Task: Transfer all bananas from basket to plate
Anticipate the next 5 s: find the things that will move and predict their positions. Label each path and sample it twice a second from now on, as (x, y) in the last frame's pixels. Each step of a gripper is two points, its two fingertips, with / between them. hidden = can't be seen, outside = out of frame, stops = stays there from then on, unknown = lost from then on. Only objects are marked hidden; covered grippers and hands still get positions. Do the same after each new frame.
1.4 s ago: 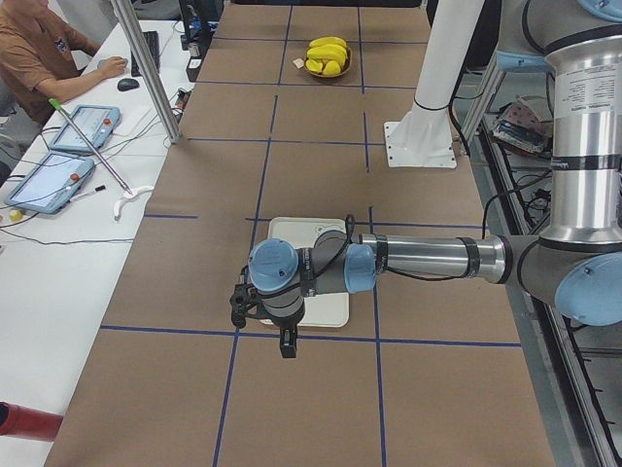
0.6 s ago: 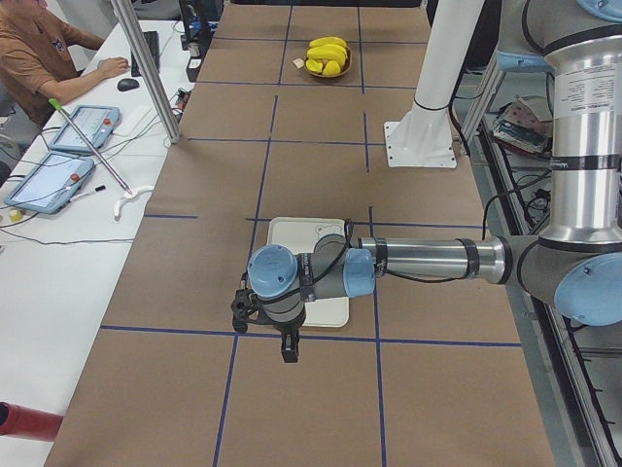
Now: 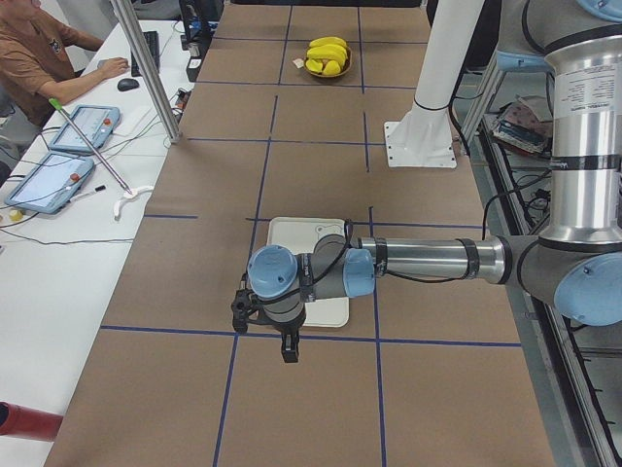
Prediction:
robot's right gripper: outside outside (314, 0)/outside (312, 18)/(311, 12) (315, 37)/(318, 30) (327, 49)/(330, 40) (336, 54)/(339, 44) (338, 57)/(340, 48) (338, 59)/(340, 51) stops

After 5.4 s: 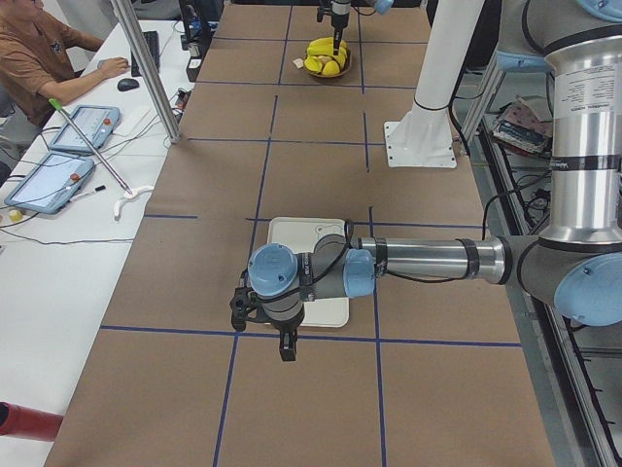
yellow banana: (327, 52) (324, 59) (322, 67) (319, 74) (328, 87) (332, 91) (333, 92) (335, 92) (335, 92) (338, 92) (329, 127)
robot's left gripper: (292, 352)/(293, 315) (292, 351)/(293, 314) (277, 329)/(283, 293) (264, 264)/(271, 232) (258, 186)/(260, 156) (279, 126)/(274, 98) (309, 100)/(302, 74) (325, 99)/(318, 74) (327, 97)/(322, 77) (326, 95)/(323, 84) (320, 104)/(317, 94)
robot's right gripper: (337, 55)/(337, 51) (339, 46)/(340, 43) (331, 52)/(331, 51) (327, 72)/(327, 72) (339, 89)/(338, 89) (343, 93)/(342, 94) (345, 93)/(343, 94) (345, 93)/(344, 94) (345, 93)/(344, 93) (344, 91)/(343, 92) (344, 80)/(341, 83)

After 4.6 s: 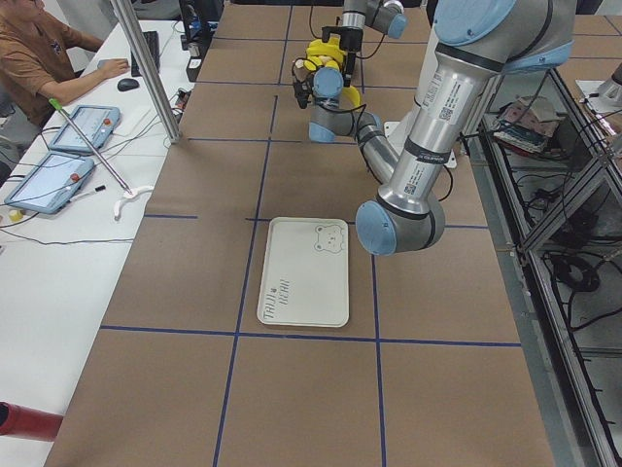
yellow banana: (339, 92) (324, 142) (309, 191) (301, 231) (302, 258) (302, 285) (302, 291) (302, 294) stops
robot's left gripper: (326, 95)/(323, 85) (314, 113)/(311, 103) (291, 172)/(289, 163) (290, 246)/(289, 236) (292, 275)/(289, 265) (291, 292)/(289, 282) (293, 301)/(289, 284) (285, 279)/(279, 253) (284, 251)/(278, 226) stops
robot's right gripper: (345, 88)/(343, 89) (340, 77)/(338, 80) (326, 70)/(325, 72) (322, 70)/(322, 72) (321, 71)/(322, 72) (321, 72)/(321, 73) (320, 72)/(321, 73) (316, 67)/(318, 66) (321, 57)/(324, 51) (327, 53)/(333, 44) (330, 54)/(336, 44)

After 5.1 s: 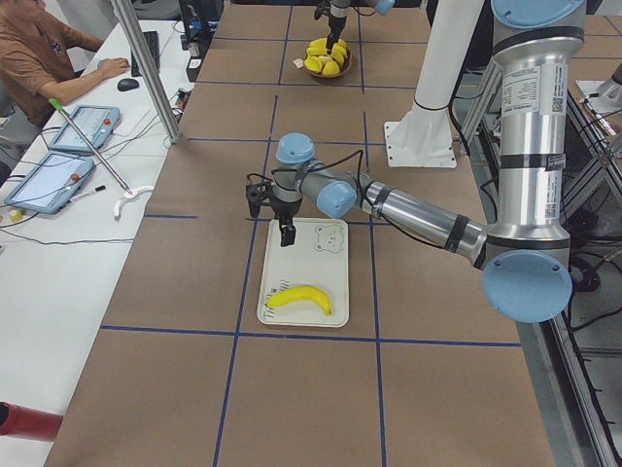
yellow banana: (328, 45) (328, 45) (328, 45) (328, 46) (323, 39) (320, 47) (325, 73) (329, 88) stops
robot's left gripper: (284, 246)/(278, 221) (284, 245)/(278, 220) (284, 245)/(279, 220) (284, 246)/(279, 221) (284, 244)/(279, 219) (276, 210)/(274, 185) (293, 142)/(289, 116) (307, 113)/(300, 86) (317, 105)/(312, 79) (321, 101)/(315, 77) (319, 96)/(317, 87)
robot's right gripper: (330, 54)/(336, 44) (328, 56)/(335, 45) (329, 56)/(333, 50) (331, 51)/(334, 46) (330, 30)/(332, 27) (321, 49)/(321, 48) (326, 77)/(325, 76) (333, 89)/(331, 89) stops

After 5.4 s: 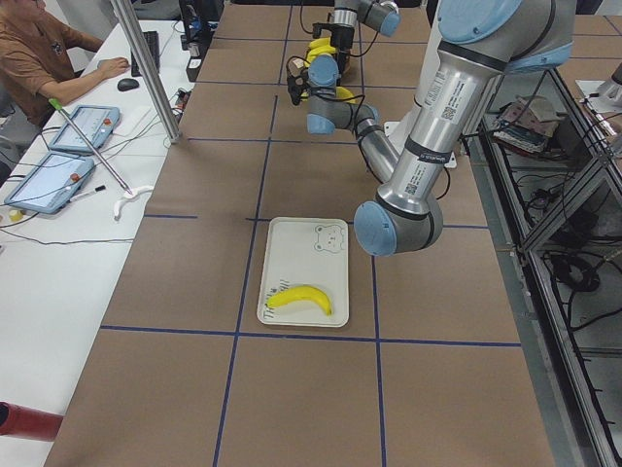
yellow banana: (330, 93) (316, 129) (308, 186) (306, 248) (303, 265) (302, 273) stops
robot's left gripper: (319, 99)/(317, 91) (308, 126)/(306, 118) (296, 198)/(294, 190) (293, 260)/(290, 252) (293, 276)/(289, 263) (291, 245)/(284, 221) (291, 219)/(284, 193) (293, 211)/(285, 184) (293, 207)/(285, 180) (292, 202)/(283, 176) (292, 201)/(283, 175)
robot's right gripper: (336, 87)/(333, 87) (334, 77)/(331, 79) (329, 73)/(327, 73) (327, 73)/(325, 73) (327, 73)/(325, 73) (328, 66)/(327, 65) (326, 53)/(327, 48) (330, 41)/(328, 31) (335, 31)/(329, 19) (340, 39)/(333, 27) (344, 44)/(336, 33)

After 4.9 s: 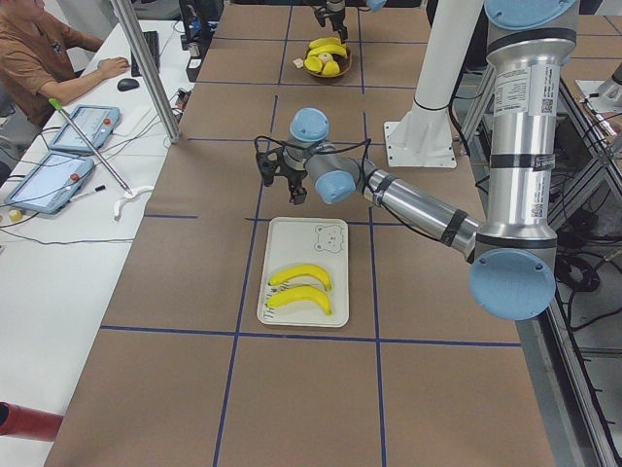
yellow banana: (328, 43) (328, 43) (327, 42) (326, 41) (319, 30) (321, 43) (326, 64) (331, 85) (336, 93) (341, 96) (342, 97)
robot's left gripper: (292, 201)/(283, 175) (292, 200)/(283, 174) (292, 200)/(283, 174) (292, 200)/(283, 174) (292, 200)/(283, 174) (293, 199)/(284, 173) (291, 180)/(283, 154) (301, 136)/(293, 110) (311, 111)/(303, 85) (326, 105)/(320, 80) (332, 103)/(326, 79)
robot's right gripper: (344, 44)/(336, 32) (343, 47)/(336, 35) (342, 47)/(337, 38) (341, 44)/(337, 39) (336, 32)/(332, 27) (322, 39)/(319, 36) (321, 70)/(320, 68) (337, 92)/(335, 91) (348, 100)/(345, 99) stops

